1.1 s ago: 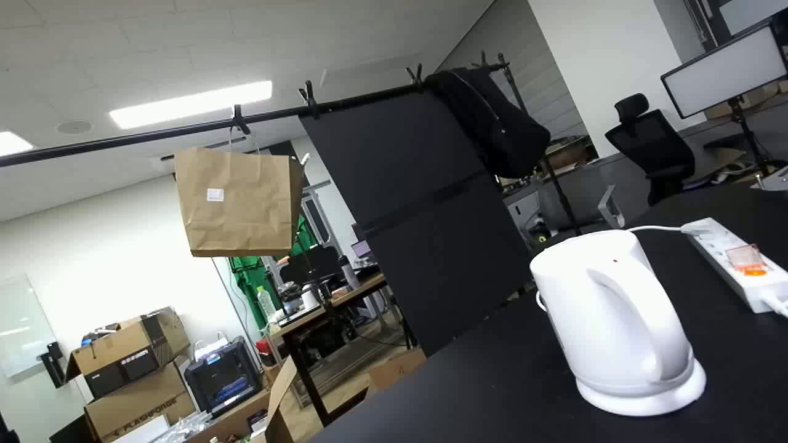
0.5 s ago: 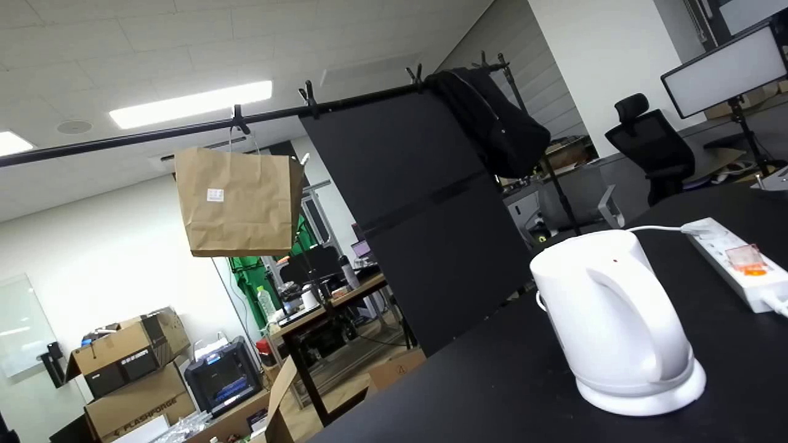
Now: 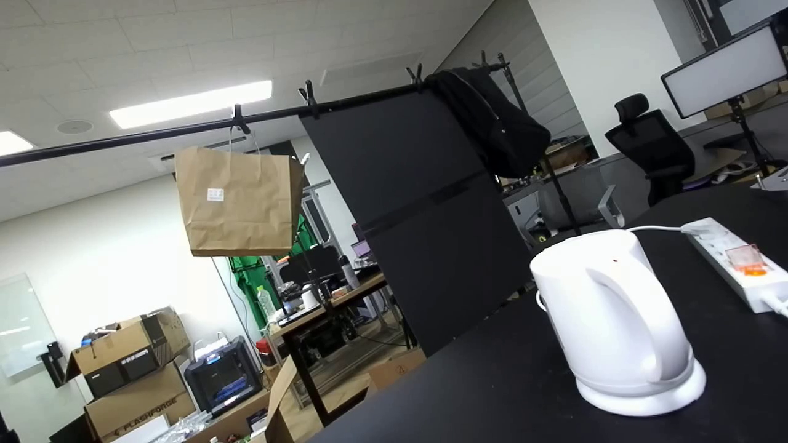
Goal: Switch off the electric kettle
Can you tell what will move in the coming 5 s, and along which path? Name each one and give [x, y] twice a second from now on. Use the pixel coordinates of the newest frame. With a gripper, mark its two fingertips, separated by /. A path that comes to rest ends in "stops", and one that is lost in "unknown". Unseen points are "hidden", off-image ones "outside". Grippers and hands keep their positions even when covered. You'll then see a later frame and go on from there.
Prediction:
black robot gripper: outside outside [774, 84]/[734, 100] [750, 102]/[714, 113] [725, 119]/[693, 126] [704, 161]/[682, 165] [684, 207]/[673, 207] [671, 241]/[665, 239] [656, 260]/[650, 257] [641, 271]/[635, 268] [637, 271]/[632, 267]

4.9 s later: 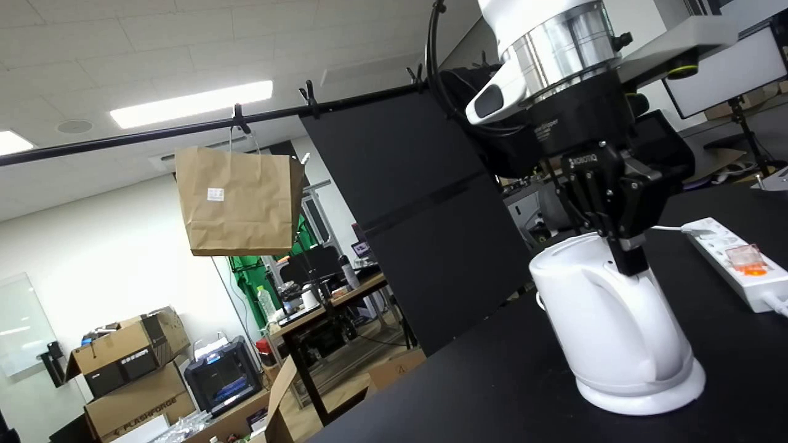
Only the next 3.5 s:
black robot gripper: [637, 273]/[632, 269] [639, 265]/[634, 261] [644, 262]/[638, 258] [651, 272]/[645, 269] [640, 227]/[634, 225] [636, 177]/[629, 179] [655, 157]/[639, 160] [672, 144]/[632, 154]

